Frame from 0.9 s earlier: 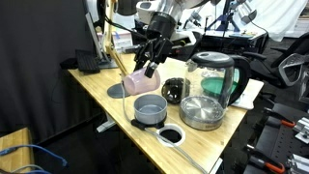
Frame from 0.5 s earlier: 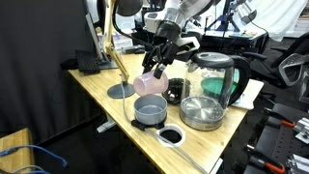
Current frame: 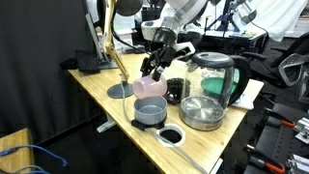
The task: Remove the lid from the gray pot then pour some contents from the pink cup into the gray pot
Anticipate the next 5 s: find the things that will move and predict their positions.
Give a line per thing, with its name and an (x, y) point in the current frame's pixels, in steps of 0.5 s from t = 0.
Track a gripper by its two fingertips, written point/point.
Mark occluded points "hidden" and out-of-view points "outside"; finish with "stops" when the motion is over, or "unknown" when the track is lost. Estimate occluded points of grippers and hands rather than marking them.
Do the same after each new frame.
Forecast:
pink plastic cup: (150, 87) (144, 84) (141, 83) (142, 83) (146, 88) (151, 99) (160, 123) (179, 143) (188, 140) (191, 136) (195, 132)
gripper: (144, 84)/(155, 81) (138, 81)/(149, 78) (135, 80)/(146, 76) (135, 80)/(145, 76) (141, 86)/(150, 82) (143, 93)/(152, 90) (153, 120)/(159, 122) (171, 134)/(175, 145) (182, 127)/(182, 142) (185, 120)/(181, 132) (191, 123)/(185, 136)

